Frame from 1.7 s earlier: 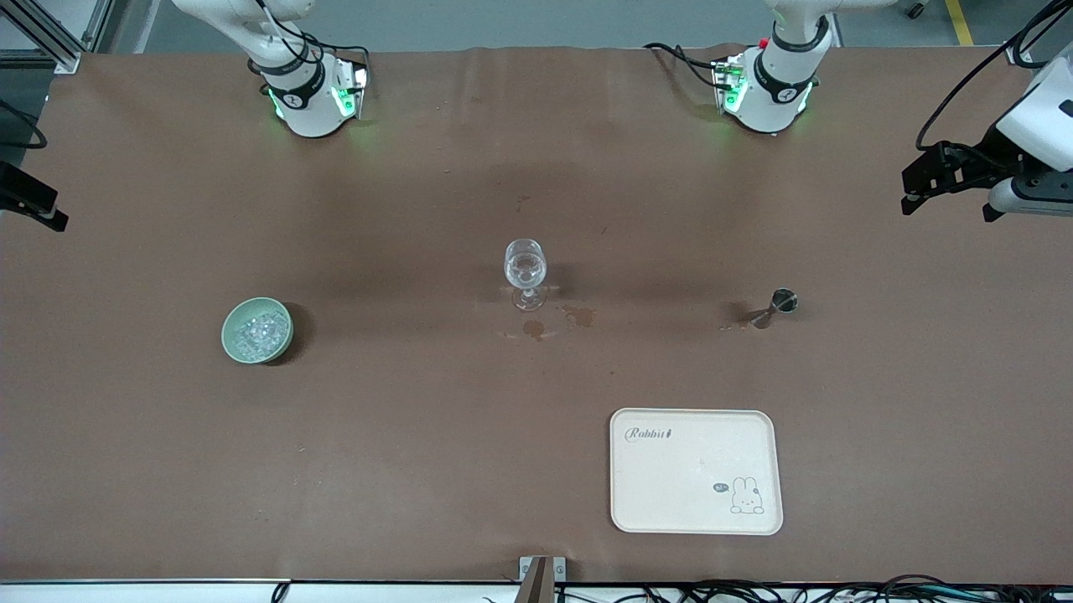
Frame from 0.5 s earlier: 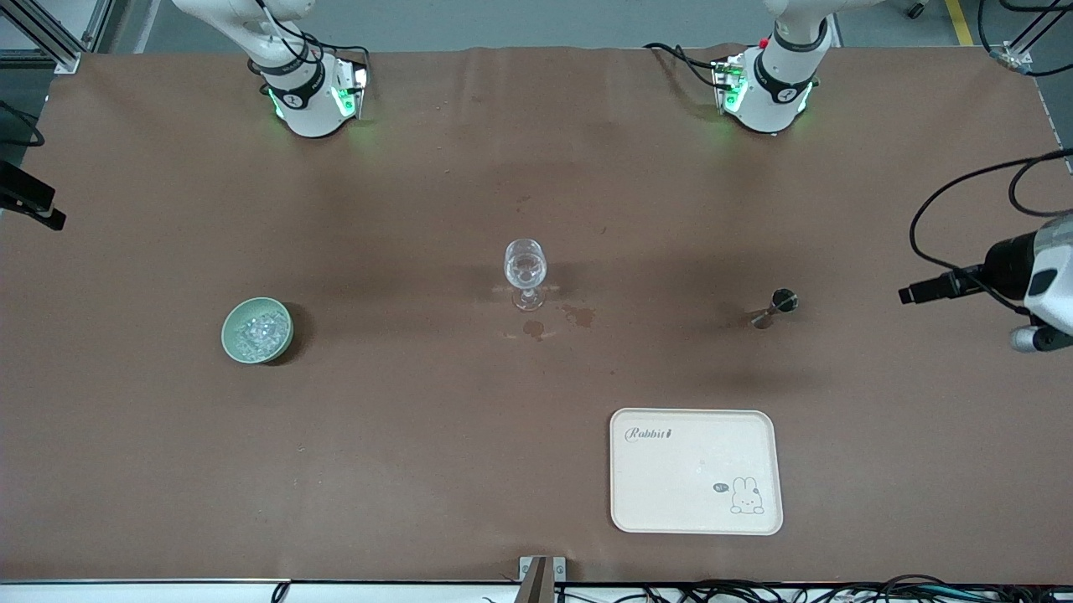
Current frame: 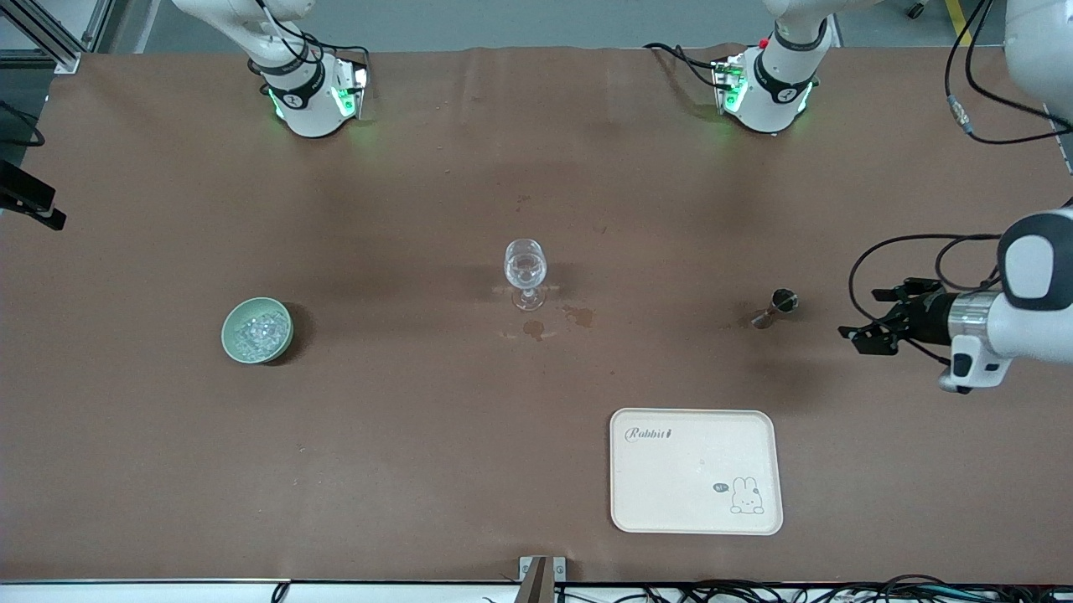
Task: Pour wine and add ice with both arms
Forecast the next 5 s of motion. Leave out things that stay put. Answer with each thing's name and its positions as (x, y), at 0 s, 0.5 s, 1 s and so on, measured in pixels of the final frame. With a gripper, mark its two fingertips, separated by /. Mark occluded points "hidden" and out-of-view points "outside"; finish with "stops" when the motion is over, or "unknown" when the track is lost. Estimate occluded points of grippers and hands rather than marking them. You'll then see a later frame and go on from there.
metal jigger: (776, 308) (776, 308) (776, 308) (776, 308) (776, 308) (775, 308) (773, 309) (773, 311) (761, 310) (703, 293) (627, 272)
robot's left gripper: (841, 331)/(871, 297) (810, 339)/(828, 301) (780, 336)/(792, 305) (768, 324)/(778, 298) (764, 320)/(772, 300) (763, 314)/(768, 303) (763, 313)/(766, 304) (764, 319)/(768, 310) (753, 319)/(757, 310) (705, 299)/(711, 288) (620, 284)/(626, 273)
robot's right gripper: outside/(61, 224) outside/(59, 224) outside/(50, 226) outside/(50, 227) outside/(40, 229) outside/(40, 230) outside/(24, 233) outside/(20, 233) (39, 277)/(104, 278) (155, 314)/(207, 313) (214, 326)/(258, 329)

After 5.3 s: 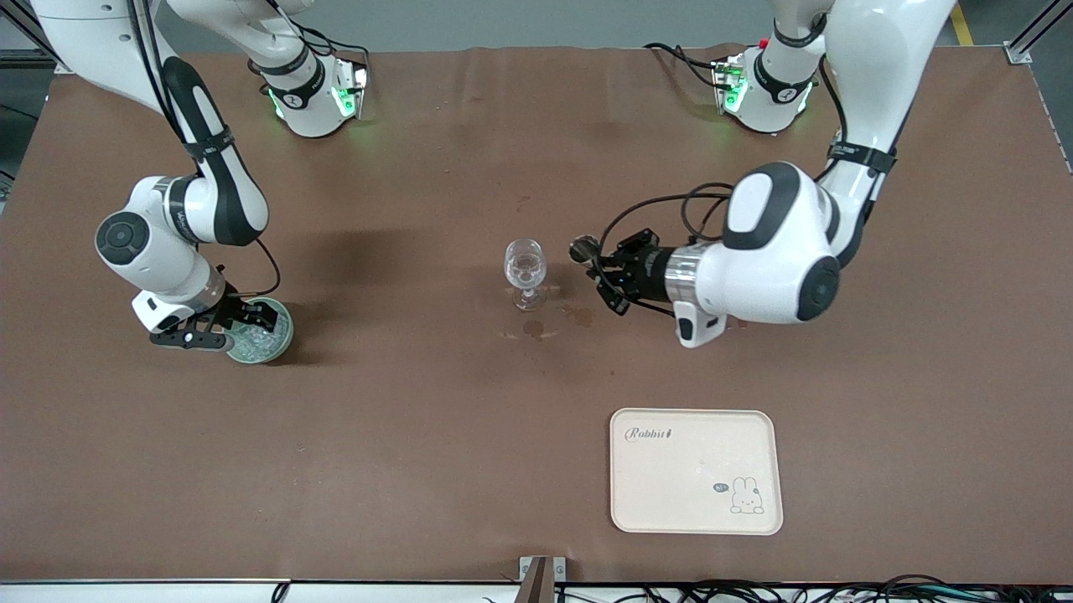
metal jigger: (585, 261) (556, 246) (545, 242) (541, 240) (558, 254) (585, 278) (651, 345) (692, 393) (713, 423) (713, 434) (716, 438)
clear ice cube: (261, 328) (261, 328) (261, 328) (261, 328) (239, 325) (200, 319) (96, 266) (87, 240) (151, 235) (373, 239) (494, 251)
robot's left gripper: (590, 273)/(596, 262) (564, 260)/(569, 249) (557, 254)/(561, 243) (557, 256)/(561, 245) (551, 251)/(556, 240) (585, 287)/(589, 275) (642, 363)/(644, 350) (707, 412)/(706, 400) (708, 436)/(705, 425) (707, 443)/(704, 432) (724, 463)/(712, 423)
robot's right gripper: (229, 325)/(268, 327) (241, 321)/(269, 323) (250, 321)/(273, 323) (252, 322)/(269, 324) (254, 320)/(264, 322) (201, 310)/(213, 312) (80, 256)/(95, 258) (41, 221)/(57, 223) (151, 224)/(167, 225) (370, 229)/(384, 232) (497, 237)/(510, 240)

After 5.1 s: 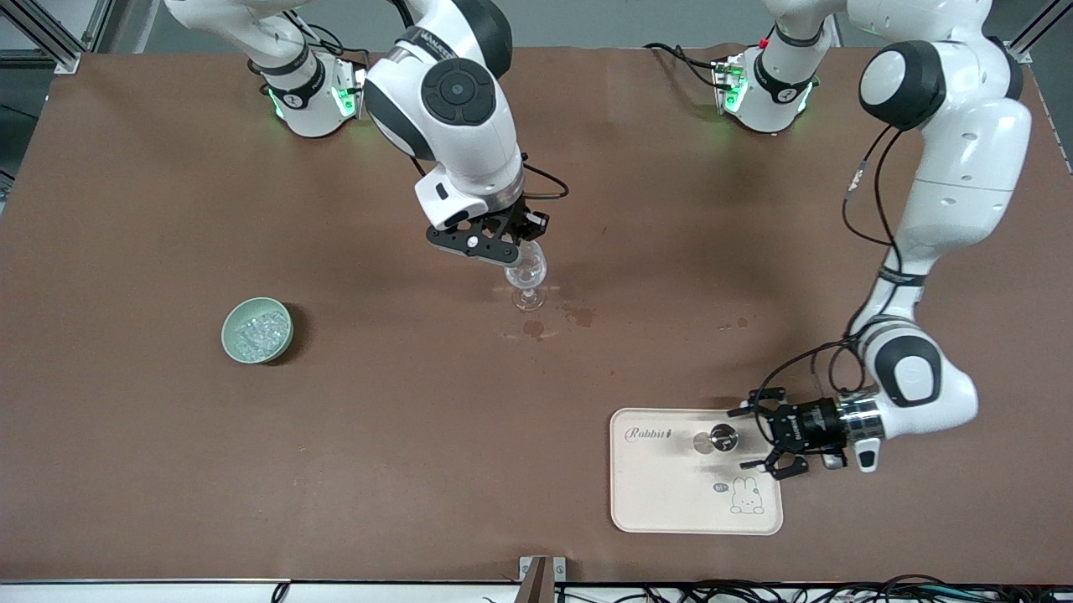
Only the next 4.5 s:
robot's left gripper: (739, 465)/(727, 418) (809, 420)/(816, 375) (860, 379)/(890, 347) (890, 326)/(946, 313) (889, 254)/(959, 247) (887, 212)/(953, 203) stops
robot's right gripper: (504, 237)/(517, 240) (509, 243)/(521, 246) (514, 247)/(526, 250) (514, 249)/(526, 252) (512, 249)/(526, 252) (499, 244)/(536, 253) (408, 259)/(465, 276) (201, 242)/(267, 265) (22, 226)/(101, 240) outside/(62, 238)

